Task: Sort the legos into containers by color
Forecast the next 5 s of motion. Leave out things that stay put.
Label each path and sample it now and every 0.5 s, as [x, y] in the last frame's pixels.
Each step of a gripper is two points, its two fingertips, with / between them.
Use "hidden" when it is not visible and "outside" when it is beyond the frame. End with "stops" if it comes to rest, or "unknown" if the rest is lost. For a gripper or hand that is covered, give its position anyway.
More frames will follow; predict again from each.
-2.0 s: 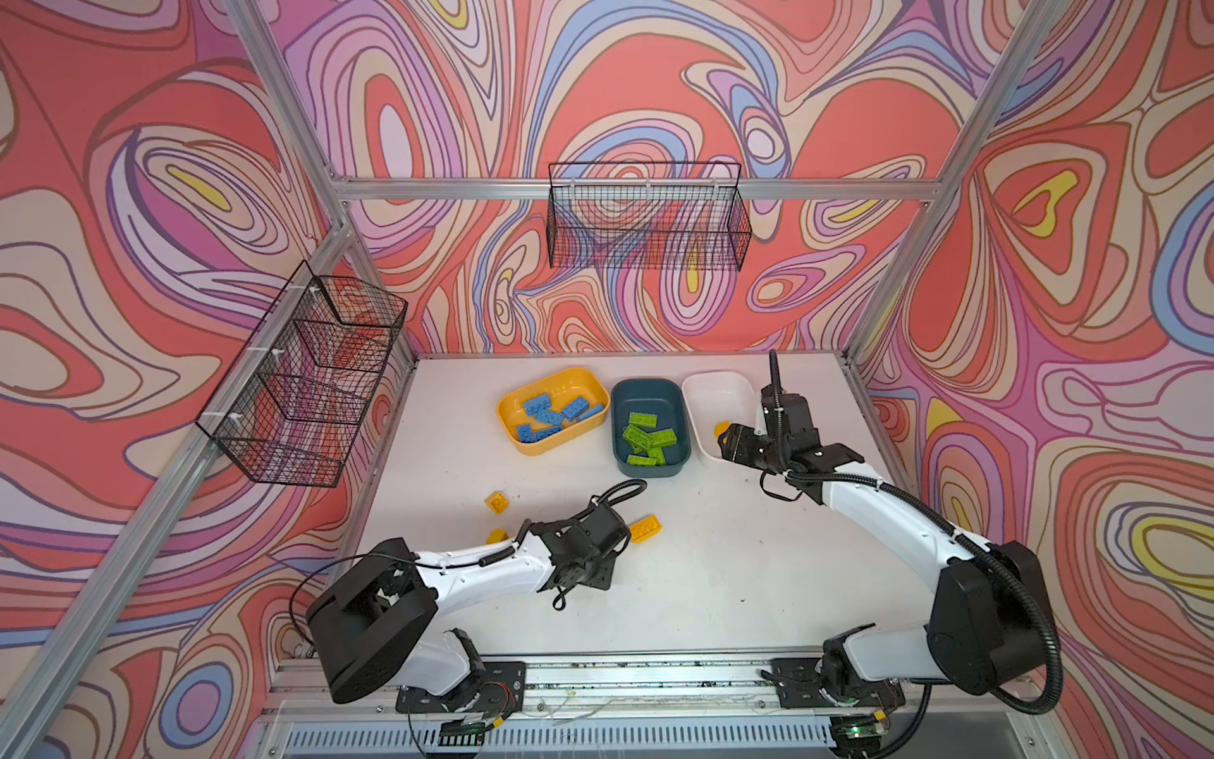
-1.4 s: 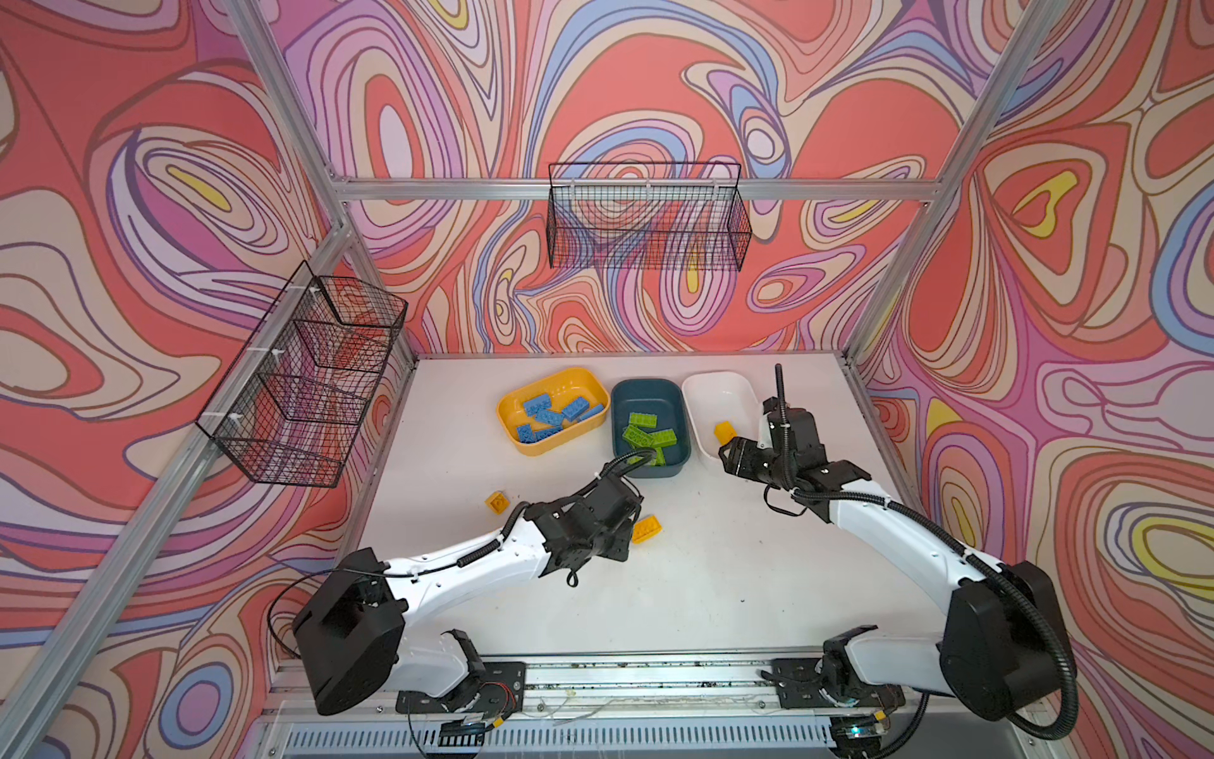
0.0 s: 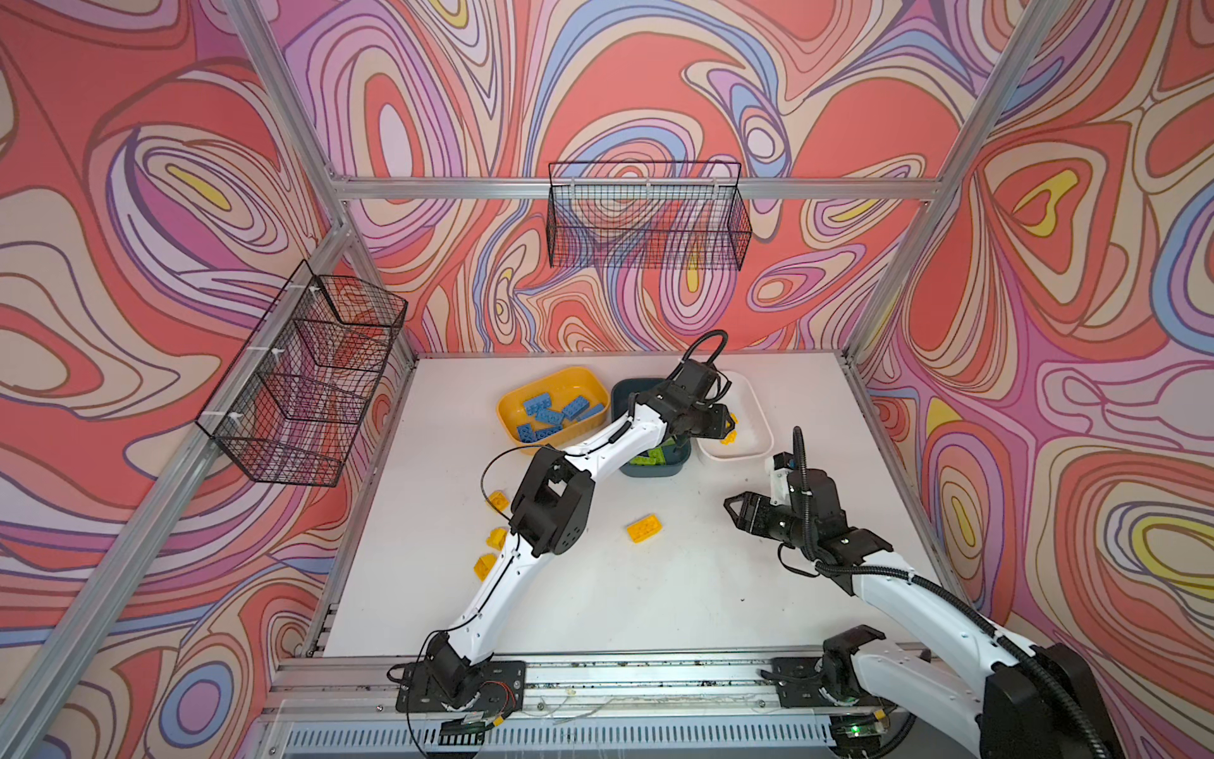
long yellow lego brick: [643, 529] [643, 529] [643, 529] [643, 529] hidden hidden hidden hidden hidden hidden [708, 429]
robot's left gripper: [717, 425]/[733, 426] [702, 424]/[735, 427] [633, 404]/[673, 410] [523, 440]/[571, 447] [490, 473]/[540, 480] stops
robot's right gripper: [725, 503]/[749, 510] [718, 506]/[747, 512] [663, 510]/[701, 502] [634, 516]/[673, 503] [625, 522]/[664, 506] [624, 543]/[658, 524] [628, 537]/[654, 524] [639, 462]/[666, 457] [711, 410]/[737, 415] [709, 413]/[740, 422] [711, 398]/[748, 407]

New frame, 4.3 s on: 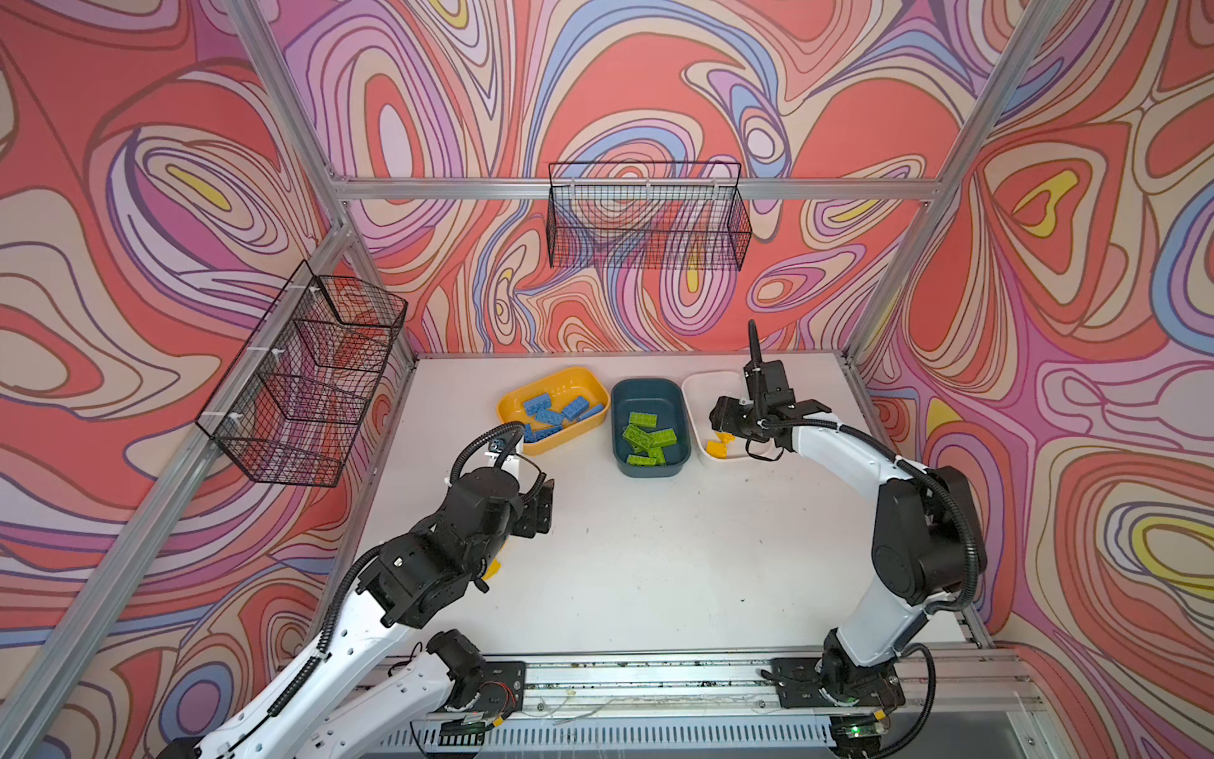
robot's left gripper: [500, 474]/[550, 483] [500, 474]/[550, 482] [475, 475]/[524, 468] [468, 503]/[511, 486] [478, 513]/[515, 497] [489, 503]/[511, 492] [496, 497]/[508, 492] [556, 431]/[568, 428] [641, 399]/[654, 398] [707, 401]/[719, 400] [715, 408]/[728, 406]
robot's right gripper: [712, 416]/[738, 423] [708, 408]/[745, 418] [686, 423]/[720, 425] [655, 482]/[685, 478] [652, 486]/[680, 482] [652, 485]/[680, 481] [652, 485]/[679, 481] [667, 499]/[697, 497] [696, 493]/[728, 495] [712, 489]/[746, 494] [711, 490]/[745, 495]

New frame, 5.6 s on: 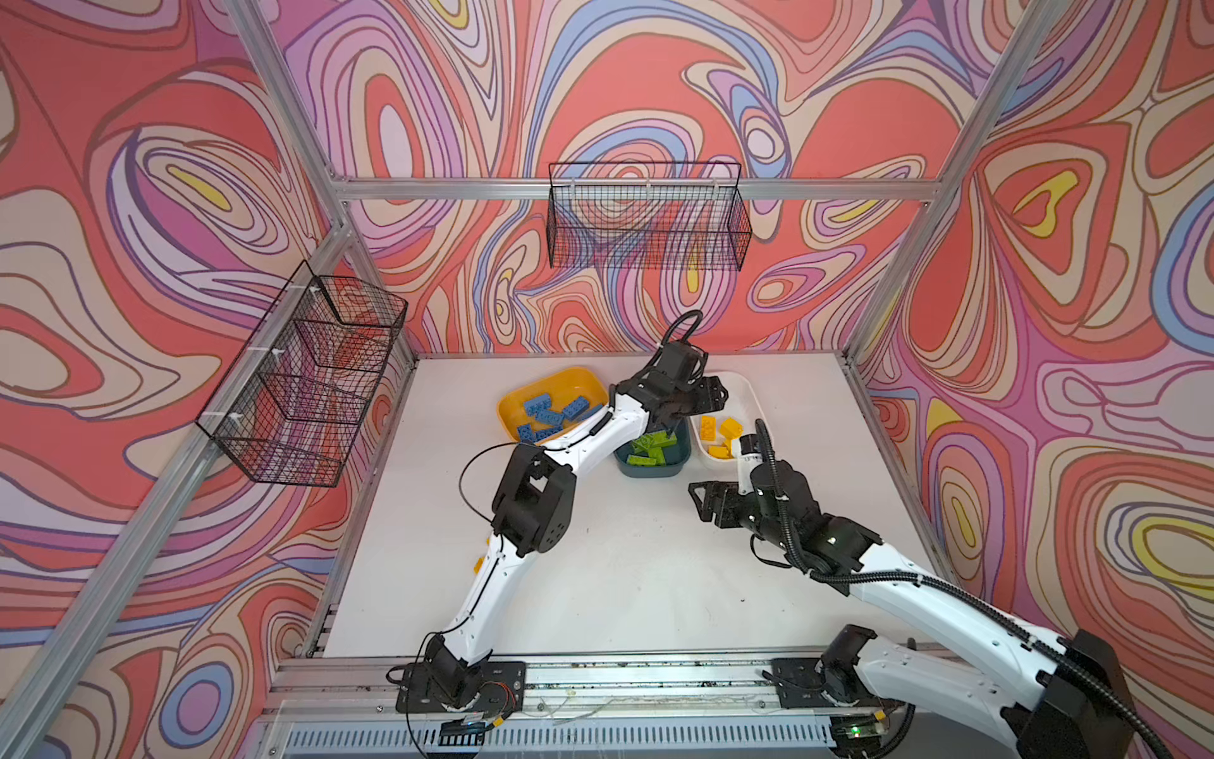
small yellow lego brick: hidden hidden [497, 539] [497, 539] [497, 539] [500, 538] [521, 537] [605, 468] [710, 426] hidden [717, 438]
robot's left gripper: [698, 400]/[727, 394] [588, 354]/[624, 347] [493, 393]/[539, 391] [488, 417]/[536, 418] [488, 419]/[536, 421] [488, 427]/[536, 430] [500, 426]/[546, 427] [541, 401]/[584, 402] [545, 436]/[586, 438] [539, 442]/[581, 444] [500, 459]/[552, 448]
robot's right gripper: [690, 488]/[724, 487] [596, 519]/[631, 503] [518, 551]/[547, 524] [490, 550]/[513, 524] [494, 549]/[512, 528] [492, 540]/[500, 530] [516, 546]/[525, 537] [596, 477]/[606, 471] [710, 418]/[720, 420] [712, 409]/[728, 415] [715, 401]/[739, 411]

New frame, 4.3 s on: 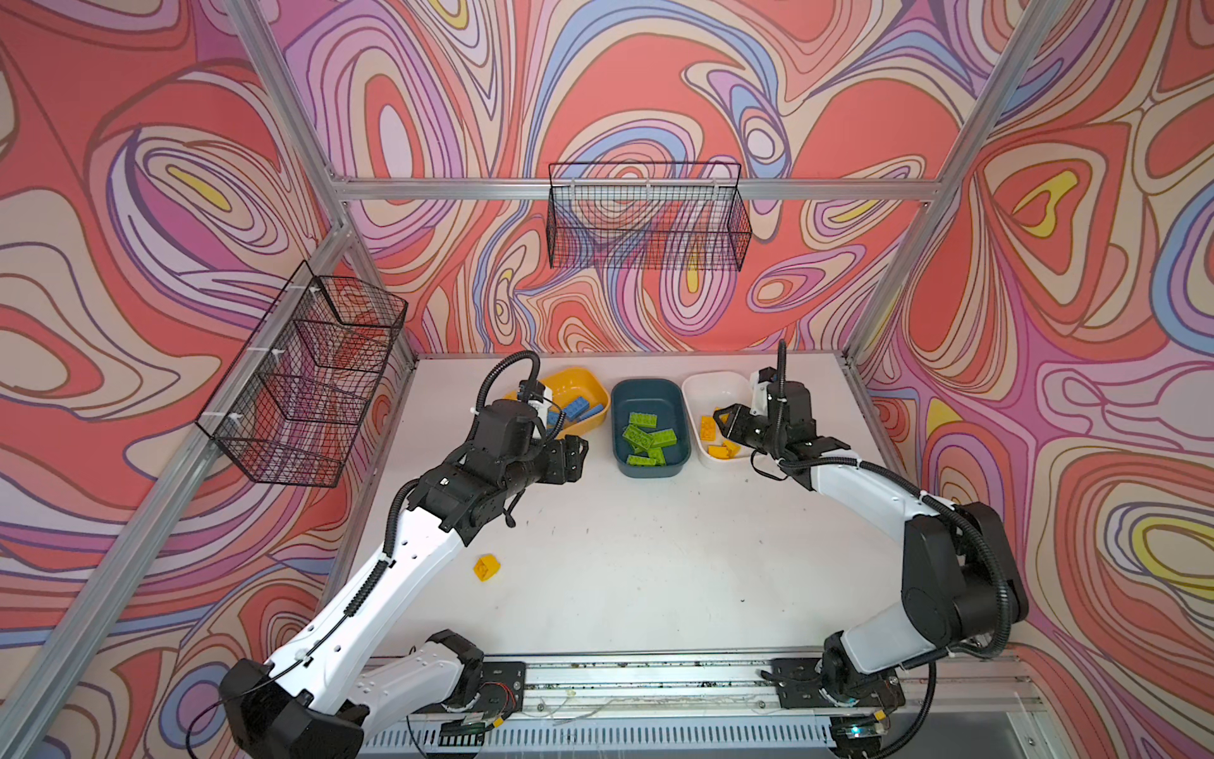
square yellow lego brick: [486, 565] [486, 565] [486, 565] [486, 565] hidden hidden hidden hidden hidden [719, 435] [717, 433]
robot's left gripper: [544, 443]/[585, 445] [519, 444]/[570, 440] [466, 501]/[516, 478] [457, 575]/[502, 545] [469, 587]/[505, 562] [486, 572]/[501, 562] [515, 502]/[531, 495] [636, 417]/[651, 415] [716, 415]/[730, 414] [717, 410]/[755, 407] [689, 400]/[734, 402]
robot's right gripper: [716, 415]/[725, 418] [711, 403]/[734, 414] [691, 419]/[715, 425] [688, 440]/[712, 446] [689, 438]/[713, 443] [690, 438]/[713, 443] [691, 437]/[712, 444] [739, 444]/[759, 457] [749, 476]/[770, 491] [748, 472]/[774, 488] [757, 450]/[791, 466]

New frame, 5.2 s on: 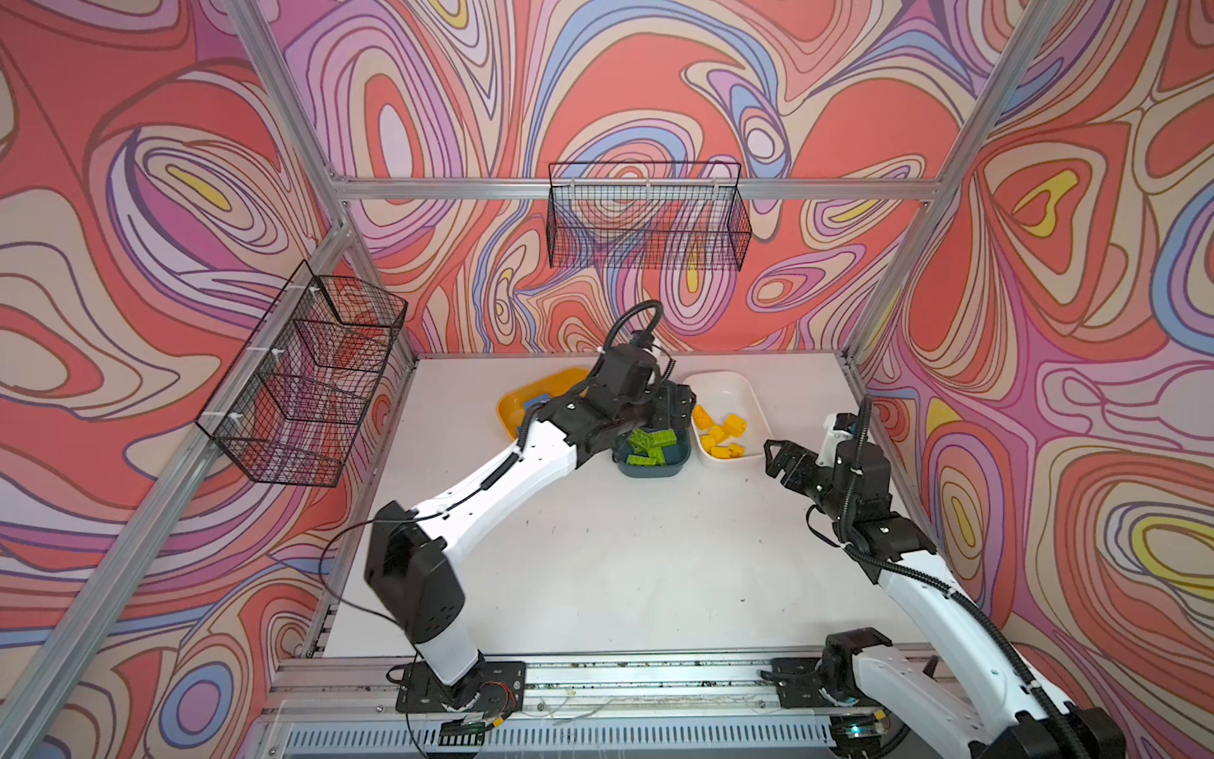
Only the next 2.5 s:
robot's left gripper: [644, 396]/[693, 400] [447, 492]/[498, 477] [458, 477]/[504, 470] [457, 464]/[503, 459] [472, 457]/[517, 458] [468, 454]/[512, 454]
robot's right gripper: [767, 443]/[805, 460] [786, 445]/[831, 459] [775, 445]/[819, 456] [772, 445]/[817, 453] [767, 456]/[813, 459] [766, 436]/[809, 439]

